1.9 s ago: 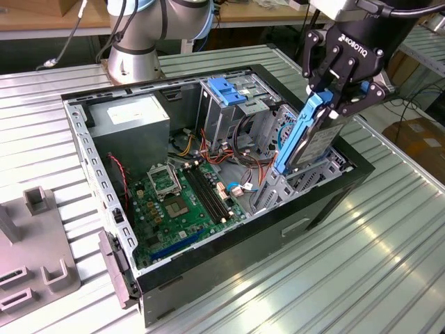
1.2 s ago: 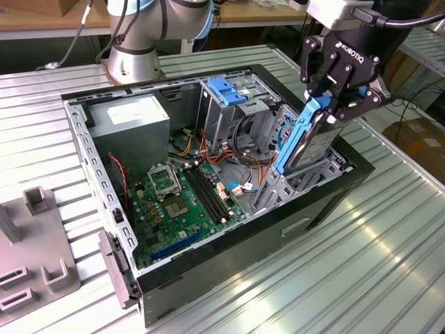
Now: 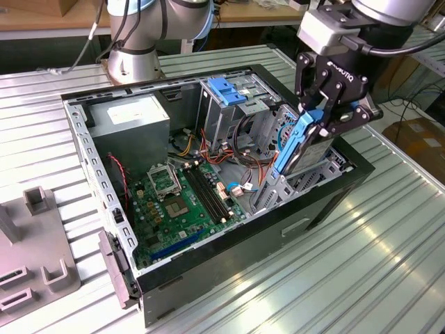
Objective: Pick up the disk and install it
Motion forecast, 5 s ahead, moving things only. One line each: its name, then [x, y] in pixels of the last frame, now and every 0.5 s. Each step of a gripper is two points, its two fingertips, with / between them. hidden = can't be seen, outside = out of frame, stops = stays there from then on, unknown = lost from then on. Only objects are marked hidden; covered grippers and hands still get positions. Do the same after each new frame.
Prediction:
hard disk in blue caddy: [309, 144] [306, 149] [303, 153] [300, 157] [297, 163] [294, 168] [291, 173] [288, 179] stops
gripper: [302, 127]/[313, 139] [299, 133]/[310, 145] [297, 138]/[307, 150] [294, 142]/[304, 155] [294, 143]/[304, 155] [293, 141]/[306, 157] [293, 141]/[305, 156] [297, 146]/[302, 152] [300, 149]/[300, 149] stops

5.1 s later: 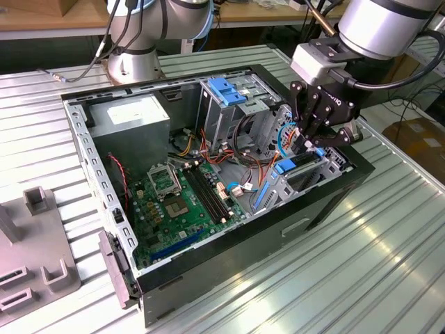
gripper: [300, 149]/[301, 149] [301, 149]/[301, 149] [302, 149]/[302, 149] [303, 150]/[303, 150] [304, 151]/[304, 151] [303, 154]/[303, 154] [303, 156]/[303, 156] [302, 157]/[303, 157] [301, 161]/[301, 161] [302, 159]/[302, 159] [304, 155]/[304, 155]

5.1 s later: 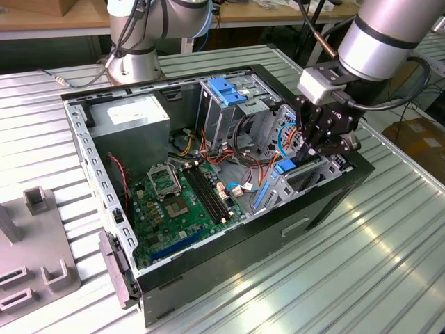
gripper: [304, 155]/[304, 155] [304, 155]/[304, 155] [304, 155]/[304, 155] [304, 155]/[304, 155] [305, 155]/[305, 155] [314, 148]/[314, 148] [323, 141]/[323, 141] [324, 140]/[324, 140] [324, 140]/[325, 140] [327, 137]/[327, 137] [327, 137]/[327, 137]

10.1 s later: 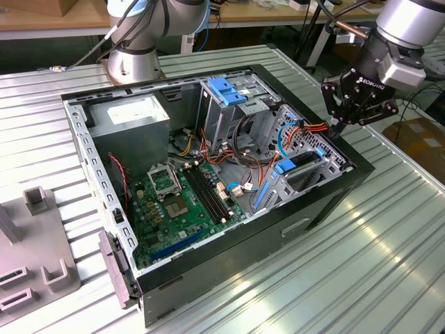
gripper: [334, 132]/[334, 132] [334, 132]/[334, 132] [335, 131]/[335, 131] [331, 128]/[335, 128] [327, 124]/[334, 125] [323, 121]/[334, 123] [323, 120]/[334, 122] [324, 120]/[335, 121] [324, 121]/[334, 121] stops

